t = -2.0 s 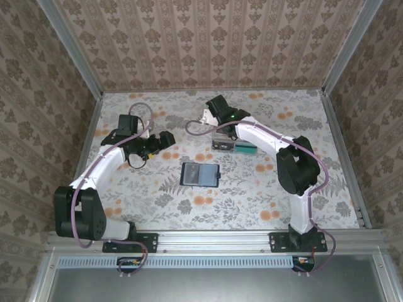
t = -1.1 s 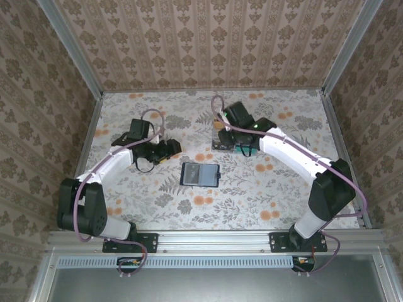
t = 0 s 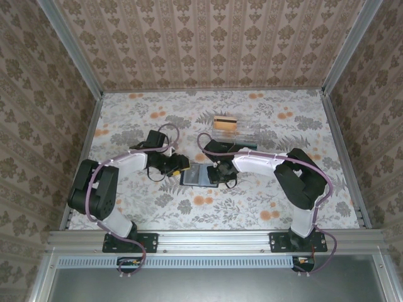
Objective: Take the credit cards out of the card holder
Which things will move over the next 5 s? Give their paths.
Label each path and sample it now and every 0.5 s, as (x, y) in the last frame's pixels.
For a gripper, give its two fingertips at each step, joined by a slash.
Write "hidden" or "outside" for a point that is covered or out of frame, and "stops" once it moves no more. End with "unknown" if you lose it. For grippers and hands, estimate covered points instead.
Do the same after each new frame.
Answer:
robot's left gripper: (182, 171)/(189, 167) (185, 174)/(192, 170) (189, 173)/(196, 169) (196, 172)/(203, 168) (205, 172)/(212, 169) (186, 166)/(186, 165) (184, 172)/(184, 172) stops
robot's right gripper: (214, 181)/(218, 180) (214, 181)/(218, 180) (214, 181)/(218, 180) (213, 180)/(217, 179) (219, 171)/(225, 171) (206, 169)/(209, 169) (198, 170)/(201, 171) (198, 173)/(200, 174) (198, 174)/(199, 174) (201, 174)/(203, 175) (197, 172)/(201, 174)

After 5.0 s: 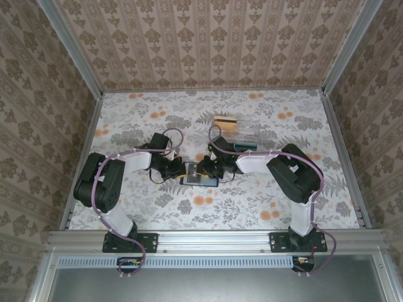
black credit card: (195, 173) (201, 172) (208, 171) (214, 166) (222, 146) (227, 140) (223, 145) (222, 148) stops
robot's left gripper: (185, 175)/(186, 175) (186, 175)/(186, 175) (186, 176)/(186, 175) (182, 173)/(186, 172) (166, 153)/(183, 146) (156, 159)/(173, 151) (154, 161)/(170, 152) (152, 161)/(169, 152) (150, 162)/(167, 153) stops
robot's right gripper: (197, 172)/(201, 174) (200, 173)/(201, 174) (212, 172)/(212, 173) (218, 165)/(218, 165) (226, 141)/(226, 141) (227, 134)/(227, 134) (224, 139)/(224, 139) (221, 143)/(221, 143) (223, 144)/(223, 143) (224, 146)/(224, 145) (224, 148)/(225, 143)

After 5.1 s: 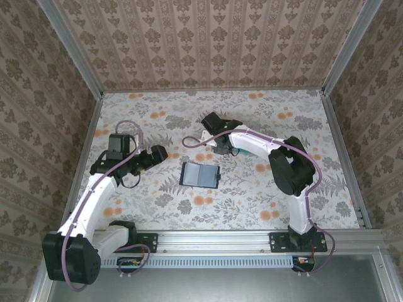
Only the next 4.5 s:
robot's left gripper: (148, 164)/(165, 154) (149, 164)/(165, 155) (150, 165)/(167, 155) (160, 166)/(175, 157) (177, 167)/(185, 164) (185, 176)/(191, 173) (190, 175)/(196, 173) (160, 159)/(177, 153) (114, 153)/(137, 146) (109, 155)/(131, 150)
robot's right gripper: (224, 146)/(225, 141) (225, 142)/(226, 136) (225, 140)/(228, 134) (219, 149)/(223, 146) (213, 168)/(214, 168) (213, 173)/(213, 173) (213, 174)/(214, 174) (221, 159)/(227, 158) (257, 143)/(282, 144) (282, 137)/(305, 142)

